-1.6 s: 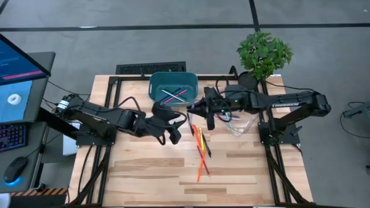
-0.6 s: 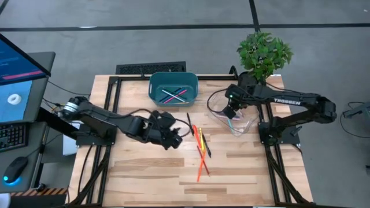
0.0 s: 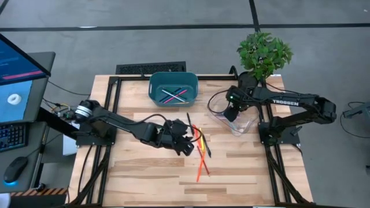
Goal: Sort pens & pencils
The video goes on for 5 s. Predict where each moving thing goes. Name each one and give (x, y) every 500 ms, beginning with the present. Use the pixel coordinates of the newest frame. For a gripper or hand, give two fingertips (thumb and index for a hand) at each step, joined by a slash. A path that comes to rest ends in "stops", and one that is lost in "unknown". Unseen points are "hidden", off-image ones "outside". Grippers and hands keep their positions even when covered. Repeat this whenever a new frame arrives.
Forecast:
orange pencil: (201, 166) (201, 166) (201, 166) (191, 165) (191, 165) (181, 159) (156, 145) (129, 128) (129, 125) hidden hidden
robot's left gripper: (188, 133)/(192, 137) (203, 156)/(207, 161) (204, 161)/(210, 164) (202, 163)/(208, 166) (202, 164)/(208, 167) (195, 163)/(201, 165) (192, 162)/(197, 165) (180, 149)/(184, 151) (152, 133)/(156, 133) (131, 132)/(135, 132) (129, 132)/(133, 130)
robot's right gripper: (230, 112)/(234, 107) (232, 113)/(238, 107) (233, 112)/(237, 105) (232, 109)/(235, 102) (231, 109)/(235, 102) (230, 109)/(234, 101) stops

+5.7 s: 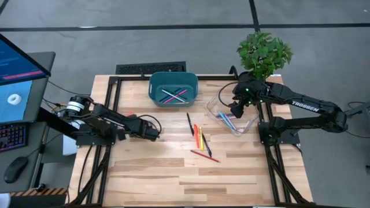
orange pencil: (132, 124) (166, 120) (191, 119) (190, 97) (178, 79) (171, 76) (170, 78) (171, 84) (173, 89) stops
robot's left gripper: (135, 131)/(135, 131) (163, 133)/(164, 133) (190, 131)/(190, 131) (183, 106)/(183, 106) (163, 85)/(163, 85) (162, 79)/(162, 79) (161, 84)/(161, 84) (162, 84)/(164, 87) (178, 97)/(182, 100) (187, 119)/(191, 120) (189, 121)/(194, 122)

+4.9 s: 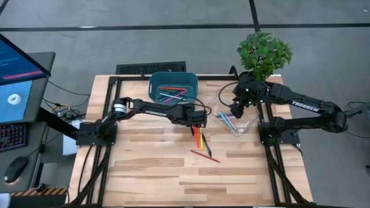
black pen: (190, 124) (190, 124) (191, 126) (192, 128) (193, 129) hidden (201, 104) (203, 100) (205, 98) stops
robot's left gripper: (190, 120)/(195, 121) (186, 121)/(191, 122) (186, 127)/(187, 127) (189, 131)/(190, 131) (196, 122)/(197, 122) (196, 115)/(197, 115) (196, 108)/(197, 108) (202, 106)/(203, 106) (204, 105)/(205, 106) stops
robot's right gripper: (229, 107)/(233, 101) (229, 107)/(233, 101) (229, 107)/(233, 100) (228, 106)/(232, 99) (225, 108)/(228, 102) (217, 108)/(218, 102) (215, 107)/(211, 98) (216, 104)/(209, 93) (206, 106)/(198, 95) (206, 99)/(203, 96) (205, 100)/(205, 99)

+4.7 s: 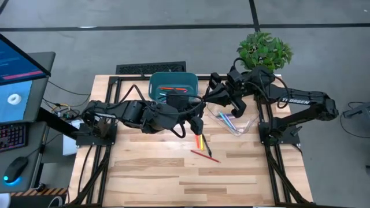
black pen: (205, 96) (205, 96) (212, 96) (221, 94) (226, 96) (227, 103) (228, 109) (229, 112) (231, 110) (233, 108) (234, 107)
robot's left gripper: (204, 103)/(205, 103) (204, 103)/(205, 103) (203, 103)/(206, 107) (194, 103)/(201, 109) (187, 108)/(193, 112) (194, 120)/(200, 124) (194, 130)/(202, 133) (190, 130)/(198, 133) (171, 132)/(180, 136) (154, 130)/(162, 132) (177, 132)/(183, 132)
robot's right gripper: (206, 100)/(205, 99) (205, 100)/(205, 99) (204, 98)/(203, 97) (203, 85)/(202, 84) (231, 101)/(232, 100) (232, 107)/(235, 103) (233, 106)/(238, 100) stops

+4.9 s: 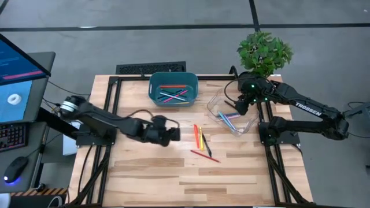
orange pen: (197, 136) (197, 136) (197, 136) (197, 136) (197, 136) (196, 137) (196, 137) (196, 133) (198, 126) (200, 119) (201, 116)
robot's left gripper: (171, 133)/(178, 133) (194, 130)/(201, 130) (194, 131)/(201, 132) (195, 129)/(200, 130) (194, 130)/(199, 130) (193, 133)/(197, 134) (194, 133)/(195, 134) (199, 120)/(200, 120) (200, 101)/(200, 101) (203, 122)/(207, 125) (201, 115)/(204, 122)
robot's right gripper: (234, 104)/(239, 98) (234, 104)/(239, 98) (234, 104)/(239, 98) (234, 104)/(238, 98) (234, 104)/(238, 98) (234, 104)/(238, 98) (234, 104)/(238, 98) (225, 105)/(228, 100) (217, 110)/(217, 104) (225, 116)/(226, 109) (229, 119)/(230, 112)

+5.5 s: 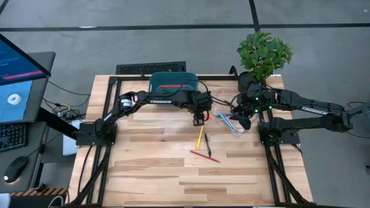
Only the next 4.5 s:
orange pen: (203, 114) (202, 113) (202, 113) (201, 113) (201, 114) hidden hidden hidden hidden (198, 140)
hand on the left: outside outside (0, 180)/(6, 176) (0, 175)/(7, 169) (0, 167)/(9, 161) stops
robot's left gripper: (203, 109)/(203, 116) (202, 110)/(202, 112) (202, 118)/(202, 118) (203, 117)/(203, 117) (185, 117)/(185, 117) (176, 123)/(177, 123) (175, 122)/(175, 122) (175, 122)/(175, 122) (175, 127)/(177, 130) (194, 136)/(200, 139)
robot's right gripper: (230, 119)/(231, 112) (230, 118)/(231, 113) (229, 117)/(231, 113) (227, 123)/(227, 121) (206, 128)/(206, 128) (198, 114)/(198, 114) (199, 110)/(199, 110) (198, 124)/(198, 124) (212, 131)/(212, 129) (239, 129)/(239, 125)

